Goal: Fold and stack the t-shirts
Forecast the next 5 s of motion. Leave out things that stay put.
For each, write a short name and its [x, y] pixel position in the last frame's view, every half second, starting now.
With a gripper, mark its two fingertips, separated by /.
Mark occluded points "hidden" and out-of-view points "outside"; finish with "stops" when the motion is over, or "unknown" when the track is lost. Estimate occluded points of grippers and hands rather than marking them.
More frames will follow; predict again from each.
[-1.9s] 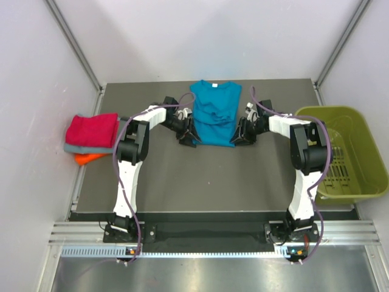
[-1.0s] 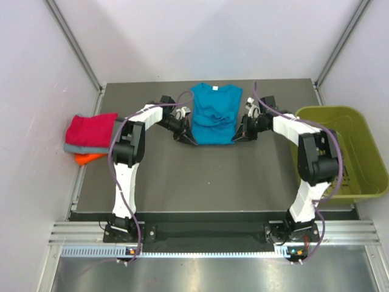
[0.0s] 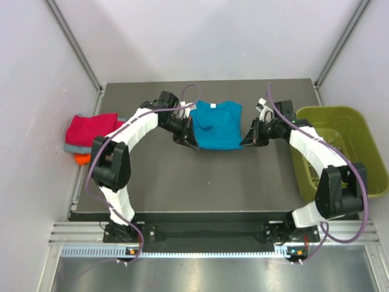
robot's left gripper: [198, 148]/[198, 148] [195, 127]/[195, 127] [195, 138]/[195, 138] [198, 120]/[198, 120] [197, 115]/[197, 115] [192, 111]/[198, 111] [174, 103]/[184, 100] [176, 122]/[184, 117] [189, 122]/[195, 117] [200, 124]/[205, 120] [204, 125]/[204, 125]
robot's right gripper: [241, 144]/[241, 144] [241, 125]/[241, 125] [241, 139]/[241, 139] [237, 118]/[237, 118] [234, 110]/[234, 110] [232, 108]/[240, 109] [232, 99]/[242, 100] [223, 117]/[232, 118] [224, 122]/[232, 123] stops

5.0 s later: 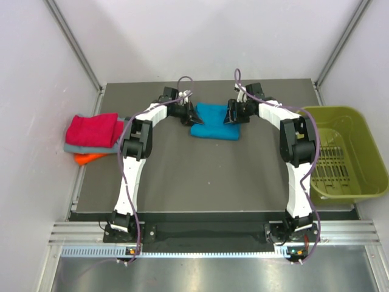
teal t-shirt: [216, 122] [196, 123] [160, 125] [130, 123] [117, 116] [110, 120] [106, 125] [102, 127] [98, 126] [95, 123] [93, 124]
robot's left gripper: [204, 125]/[204, 125] [183, 116]/[183, 116] [154, 120]/[154, 120] [126, 125]/[126, 125] [108, 108]/[108, 108] [100, 115]/[100, 115] [93, 113]/[93, 113] [84, 123]/[84, 123] [79, 123]/[79, 123] [79, 117]/[79, 117] [70, 113]/[87, 116]
robot's right gripper: [224, 123]/[233, 123] [231, 103]/[242, 101] [237, 106]/[248, 104] [237, 110]/[247, 108] [237, 108]/[247, 107] [237, 110]/[247, 109] [237, 111]/[247, 110] [236, 112]/[247, 112] [237, 116]/[247, 116] [236, 116]/[246, 115] [232, 118]/[243, 116]

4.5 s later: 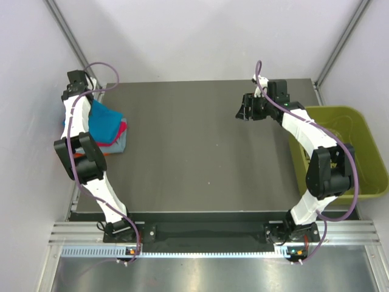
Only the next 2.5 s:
robot's left gripper: [79, 116]/[79, 116] [70, 113]/[88, 116] [86, 91]/[105, 94] [91, 116]/[99, 116] [85, 121]/[101, 119] [95, 61]/[117, 58]
robot's right gripper: [236, 116]/[246, 115] [232, 118]/[242, 117] [233, 118]/[243, 116] [233, 119]/[244, 116] [233, 119]/[245, 116] [257, 68]/[282, 65]

